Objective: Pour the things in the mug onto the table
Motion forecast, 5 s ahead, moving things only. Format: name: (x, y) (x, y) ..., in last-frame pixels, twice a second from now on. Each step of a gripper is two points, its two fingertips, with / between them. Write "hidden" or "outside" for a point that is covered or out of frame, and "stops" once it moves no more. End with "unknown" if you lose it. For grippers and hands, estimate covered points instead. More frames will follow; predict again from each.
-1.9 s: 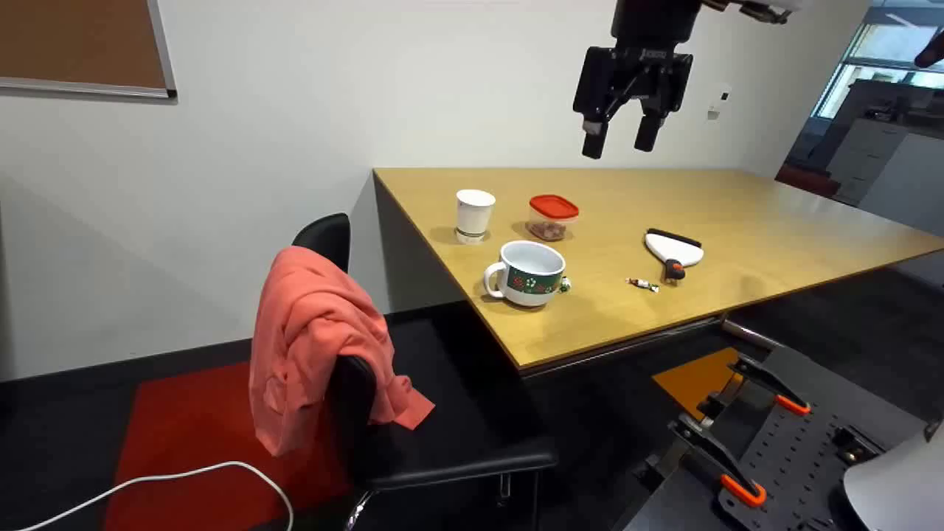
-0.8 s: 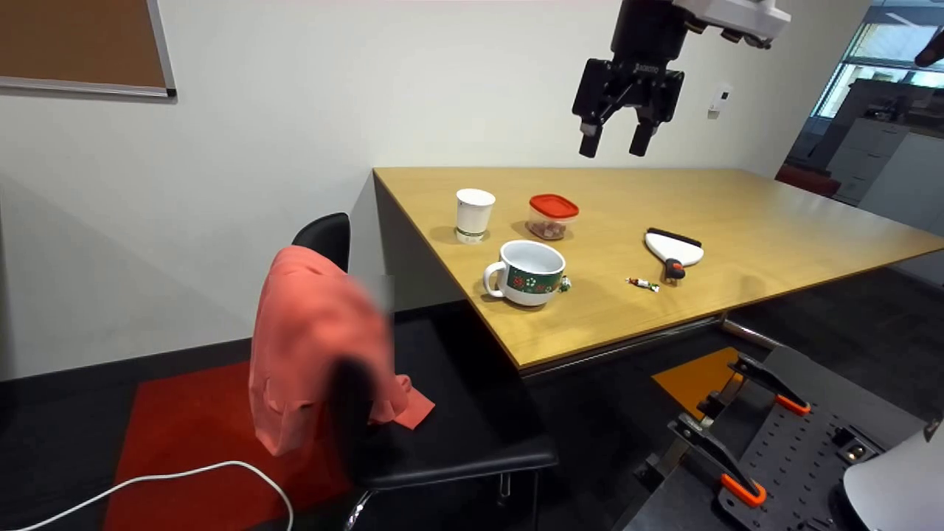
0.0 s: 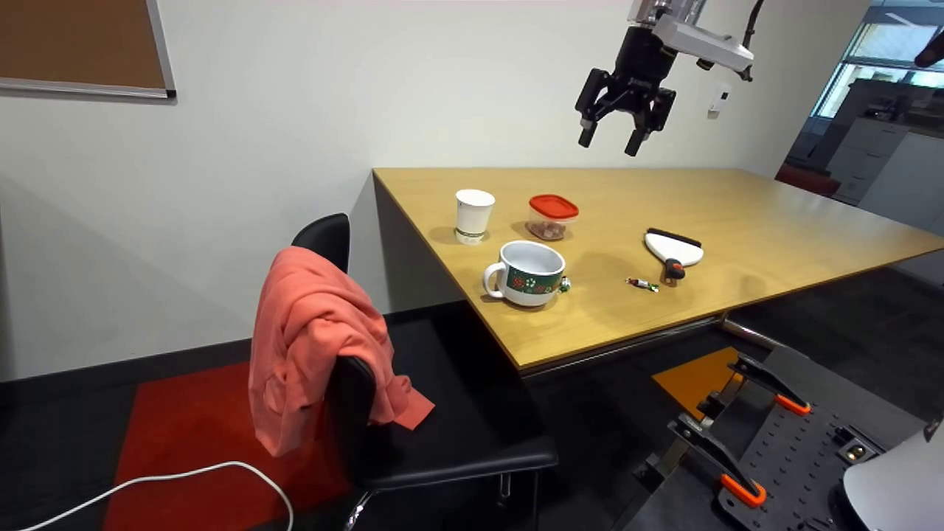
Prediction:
white and green patterned mug: (527, 274) (527, 274) (527, 274) (527, 274) (527, 274) (527, 274) (527, 274) (525, 274) (521, 273) (517, 271) (549, 246)
gripper: (626, 153)/(584, 145) (624, 158)/(585, 152) (614, 194)/(589, 200) (612, 198)/(587, 205) (592, 210)/(568, 220) (573, 227)/(548, 238) (564, 240)/(539, 250) (553, 254)/(530, 263) (540, 267)/(532, 270) (534, 270)/(531, 271) (549, 243)/(547, 244)

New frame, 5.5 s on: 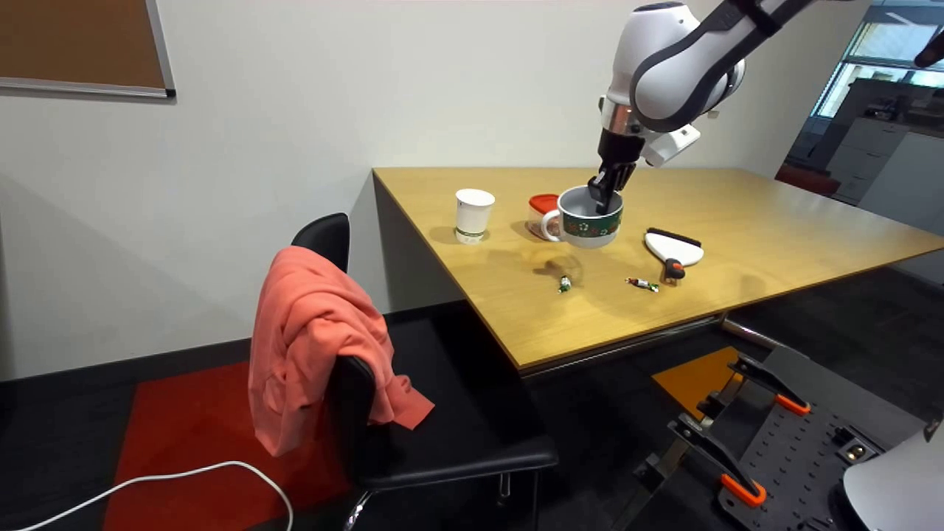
white and green patterned mug: (586, 217) (594, 201) (599, 193) (607, 193) (625, 189) (641, 194) (650, 203) stops
gripper: (602, 211)/(600, 213) (620, 192)/(617, 194) (625, 185)/(621, 187) (635, 186)/(630, 188) (658, 178)/(654, 180) (672, 192)/(667, 194) (676, 204)/(671, 207) (680, 195)/(676, 198) (680, 189)/(676, 191) (673, 191)/(670, 194) (669, 187)/(667, 190)

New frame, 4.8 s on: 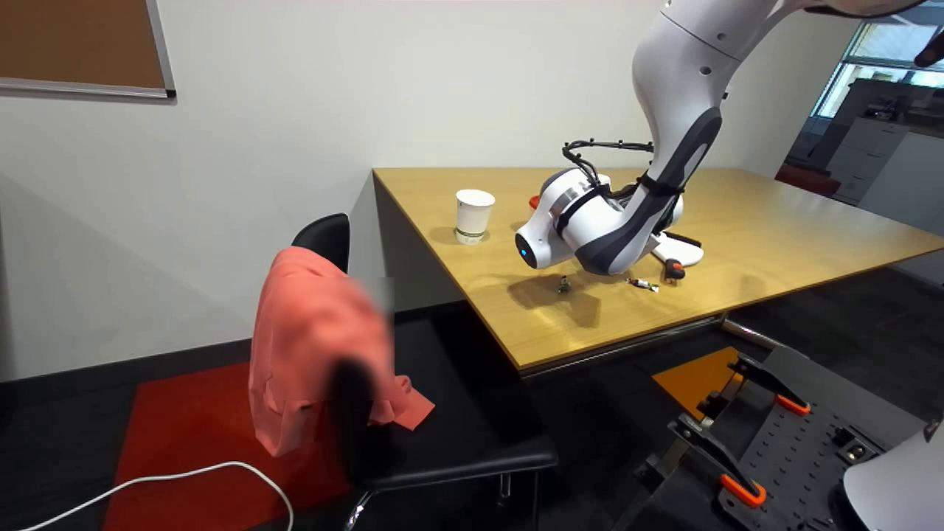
white and green patterned mug: (652, 204) (651, 202) (648, 196) (645, 190) (641, 181) (620, 167) (570, 176) (541, 200) (523, 227) (506, 252) (503, 256)
gripper: (671, 189)/(668, 192) (668, 182)/(666, 185) (667, 175)/(665, 178) (659, 183)/(656, 186) (671, 172)/(667, 175) (656, 163)/(651, 164) (596, 180)/(591, 180) (569, 224)/(564, 224) (558, 255)/(553, 254) (534, 266)/(530, 265) (538, 253)/(534, 252)

